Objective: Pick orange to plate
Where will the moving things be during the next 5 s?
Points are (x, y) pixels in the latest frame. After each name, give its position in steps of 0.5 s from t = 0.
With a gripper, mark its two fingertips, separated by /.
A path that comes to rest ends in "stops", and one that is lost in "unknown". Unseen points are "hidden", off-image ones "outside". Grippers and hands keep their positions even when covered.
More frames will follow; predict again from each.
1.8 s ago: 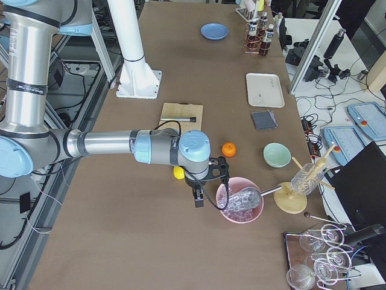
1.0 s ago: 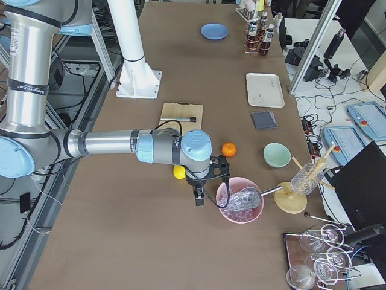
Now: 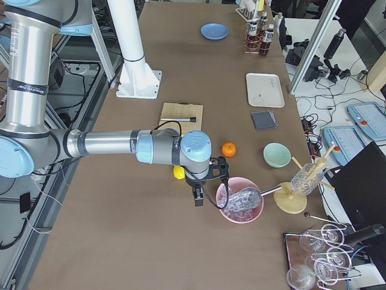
robot's left gripper: outside outside outside/(209, 2) outside/(209, 2) outside/(209, 2) outside/(209, 4) (215, 5)/(213, 10) (219, 15)/(217, 20) (217, 23)/(216, 26) (216, 25)/(215, 28) (218, 27)/(218, 28)
robot's right gripper: (195, 180)/(198, 201) (194, 180)/(196, 202) (192, 182)/(195, 203) (192, 182)/(195, 203) (192, 181)/(195, 203) (194, 178)/(198, 199) (194, 176)/(198, 196) (194, 175)/(199, 195) (194, 174)/(199, 194) (194, 174)/(199, 194) (195, 171)/(200, 190)

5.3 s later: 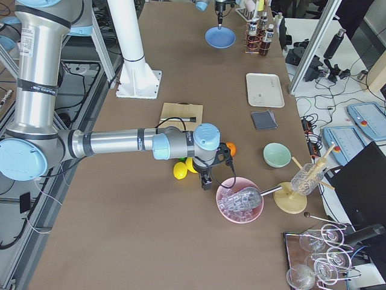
blue plate: (220, 37) (213, 61) (205, 79) (202, 86) (203, 85) stops
orange fruit: (229, 149) (229, 149) (229, 149) (229, 149) (229, 149) (229, 149) (229, 147) (221, 115) (211, 85) (203, 79) (202, 82)
robot's left gripper: (220, 29)/(220, 29) (212, 50)/(212, 50) (198, 74)/(198, 74) (200, 75)/(200, 75) (201, 75)/(201, 75) (200, 72)/(201, 76) (200, 72)/(202, 76) (206, 65)/(208, 68) (214, 50)/(215, 53) (216, 47)/(217, 51) (216, 47)/(217, 51)
robot's right gripper: (197, 167)/(204, 186) (209, 152)/(215, 169) (221, 144)/(227, 160) (226, 139)/(230, 154) (224, 139)/(228, 153) (224, 142)/(229, 155) (227, 142)/(231, 153) (227, 111)/(229, 121) (210, 79)/(209, 88) (203, 76)/(202, 84) (203, 80)/(202, 87)

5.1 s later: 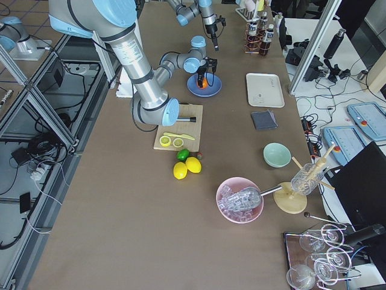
robot's left gripper: (216, 47)/(217, 51) (216, 46)/(217, 49) (219, 29)/(218, 32) (216, 11)/(214, 14) (213, 3)/(211, 7) outside/(211, 4) (213, 0)/(212, 4) outside/(212, 4) outside/(213, 4) stops
robot's right gripper: (203, 80)/(201, 88) (206, 77)/(204, 87) (221, 89)/(220, 102) (223, 135)/(225, 150) (213, 181)/(218, 201) (209, 197)/(215, 218) (209, 199)/(215, 220) (211, 198)/(217, 219) (212, 196)/(218, 218) (220, 191)/(227, 212) (222, 191)/(229, 211)

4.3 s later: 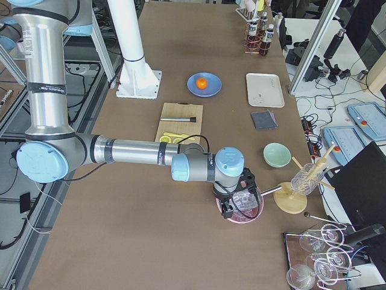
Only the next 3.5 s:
robot's right gripper: (217, 193)/(224, 214) (222, 191)/(229, 211) (222, 189)/(229, 209) (221, 189)/(228, 209) (220, 188)/(228, 207) (221, 185)/(229, 204) (223, 183)/(231, 202) (221, 185)/(228, 204)

